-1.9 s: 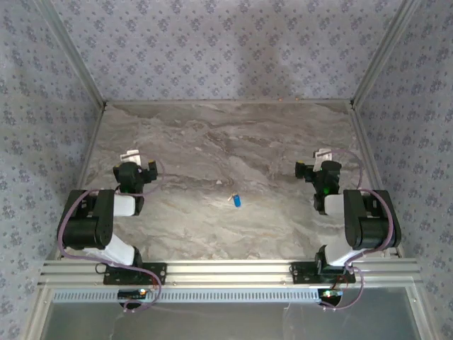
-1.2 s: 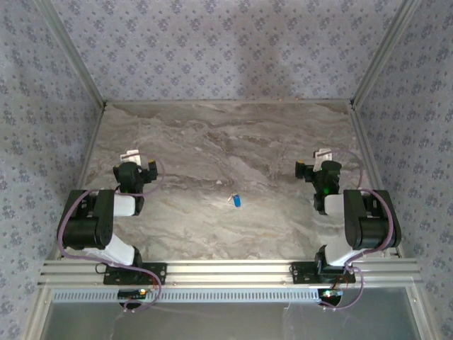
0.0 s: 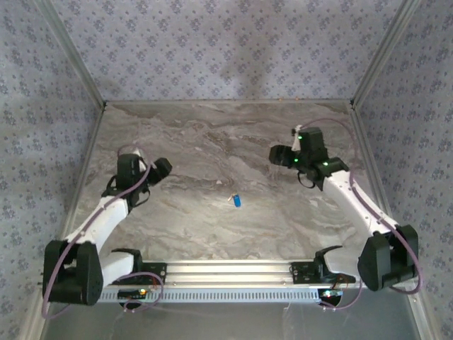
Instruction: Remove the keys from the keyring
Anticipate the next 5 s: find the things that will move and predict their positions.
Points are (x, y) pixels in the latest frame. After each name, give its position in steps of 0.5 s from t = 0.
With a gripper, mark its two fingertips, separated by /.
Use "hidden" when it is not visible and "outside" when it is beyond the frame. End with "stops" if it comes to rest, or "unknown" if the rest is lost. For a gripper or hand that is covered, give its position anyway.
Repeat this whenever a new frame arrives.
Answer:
keyring with keys and blue tag: (235, 200) (235, 200) (235, 200) (235, 200) (235, 200) (237, 198) (237, 198) (240, 197) (240, 189) (234, 180) (226, 180)
robot's left gripper: (153, 175)/(167, 164) (164, 199)/(179, 190) (171, 207)/(185, 199) (173, 205)/(186, 198) (173, 205)/(186, 198) (172, 206)/(186, 199) (172, 206)/(185, 199) (171, 207)/(185, 200) (171, 208)/(185, 200) (172, 207)/(185, 199) (182, 183)/(195, 181)
robot's right gripper: (273, 153)/(290, 156) (238, 182)/(250, 178) (231, 191)/(240, 187) (230, 195)/(238, 192) (233, 194)/(237, 192) (234, 193)/(240, 191) (234, 193)/(239, 191) (238, 191)/(238, 191) (237, 182)/(237, 181) (234, 181)/(235, 181) (228, 151)/(228, 151)

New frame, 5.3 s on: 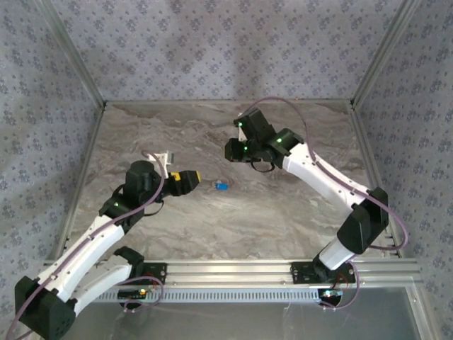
keyring with keys and blue tag: (220, 186) (220, 186) (220, 186) (220, 186) (218, 189) (218, 186) (214, 176) (208, 165) hidden hidden hidden
robot's left gripper: (184, 176)/(199, 174) (175, 192)/(190, 190) (170, 204)/(184, 199) (169, 205)/(184, 200) (169, 206)/(183, 201) (169, 206)/(184, 201) (170, 206)/(185, 200) (175, 198)/(188, 194) (184, 173)/(196, 173) (197, 159)/(209, 162) (205, 152)/(215, 156)
robot's right gripper: (227, 154)/(231, 154) (215, 176)/(224, 175) (208, 181)/(218, 178) (209, 186)/(218, 182) (212, 187)/(218, 184) (215, 184)/(216, 183) (215, 179)/(215, 179) (215, 157)/(215, 157) (213, 153)/(214, 153) (213, 149)/(213, 149) (210, 146)/(210, 146)

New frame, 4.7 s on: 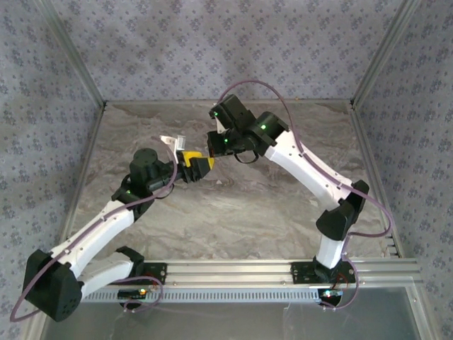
keyring with keys and blue tag: hidden hidden hidden hidden (210, 148) (212, 148) (228, 154) (232, 161) (231, 165) stops
robot's left gripper: (202, 155)/(213, 159) (207, 152)/(216, 156) (208, 150)/(216, 154) (211, 150)/(214, 151) (210, 152)/(212, 153) (212, 153)/(212, 153) (227, 159)/(227, 159) (229, 167)/(229, 167) (228, 170)/(228, 170) (228, 172)/(228, 172) (228, 174)/(228, 174)
robot's right gripper: (212, 148)/(212, 148) (209, 146)/(209, 146) (209, 144)/(209, 144) (208, 143)/(208, 143) (212, 143)/(212, 143) (215, 144)/(217, 144) (253, 149)/(261, 150) (244, 167)/(251, 161) (239, 173)/(243, 163) (234, 174)/(237, 160) (229, 179)/(230, 166)

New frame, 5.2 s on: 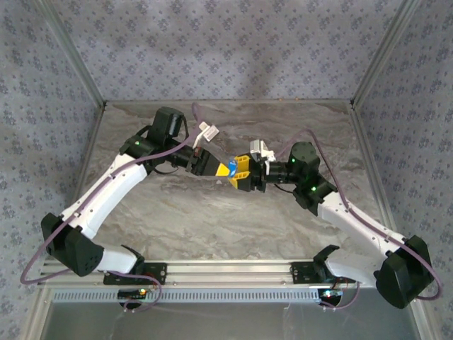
keyring with keys and blue tag: (232, 168) (231, 166) (229, 161) (228, 159) (226, 158) (224, 157) hidden hidden (225, 185) stops
robot's left gripper: (228, 173)/(228, 173) (227, 170)/(227, 170) (226, 166)/(225, 166) (224, 165)/(224, 165) (223, 162)/(223, 162) (217, 161)/(217, 161) (210, 175)/(214, 175) (203, 182)/(210, 188) (208, 182)/(214, 190) (216, 179)/(222, 190) (218, 180)/(224, 190)
robot's right gripper: (228, 177)/(228, 167) (228, 171)/(228, 169) (226, 170)/(227, 167) (223, 165)/(223, 161) (224, 161)/(224, 161) (229, 162)/(229, 162) (236, 162)/(236, 161) (235, 173)/(236, 173) (228, 180)/(228, 180) (227, 183)/(227, 183) (230, 185)/(230, 184)

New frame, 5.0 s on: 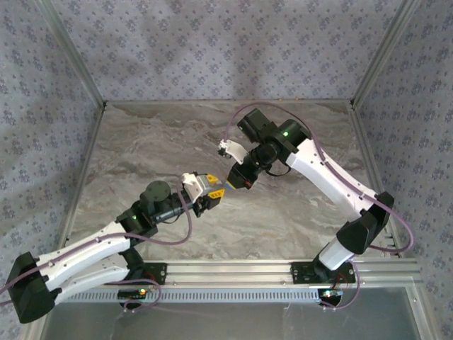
robot's left gripper: (218, 180)/(224, 190) (222, 180)/(226, 188) (224, 181)/(227, 185) (226, 184)/(226, 185) (223, 183)/(223, 183) (217, 178)/(221, 185) (208, 170)/(212, 178) (218, 183)/(221, 191) (216, 175)/(219, 180) (220, 177)/(222, 182) (222, 179)/(224, 183)

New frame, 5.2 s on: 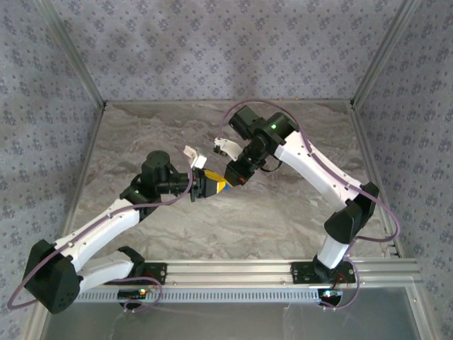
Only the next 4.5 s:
keyring with keys and blue tag: (226, 186) (226, 186) (226, 185) (223, 182) (220, 179) (220, 180) (222, 181) (224, 184) (219, 179) (216, 178)
robot's left gripper: (224, 180)/(225, 183) (223, 180)/(225, 184) (224, 182)/(225, 182) (218, 181)/(219, 181) (215, 185)/(216, 187) (217, 179)/(220, 186) (220, 178)/(222, 183) (221, 180)/(221, 181) (213, 178)/(213, 178) (210, 180)/(213, 186)
robot's right gripper: (228, 183)/(229, 183) (228, 183)/(228, 183) (228, 182)/(228, 182) (226, 181)/(226, 181) (224, 179)/(224, 179) (223, 180)/(223, 180) (222, 181)/(223, 180) (224, 181)/(224, 181) (221, 180)/(221, 180) (221, 178)/(221, 178)

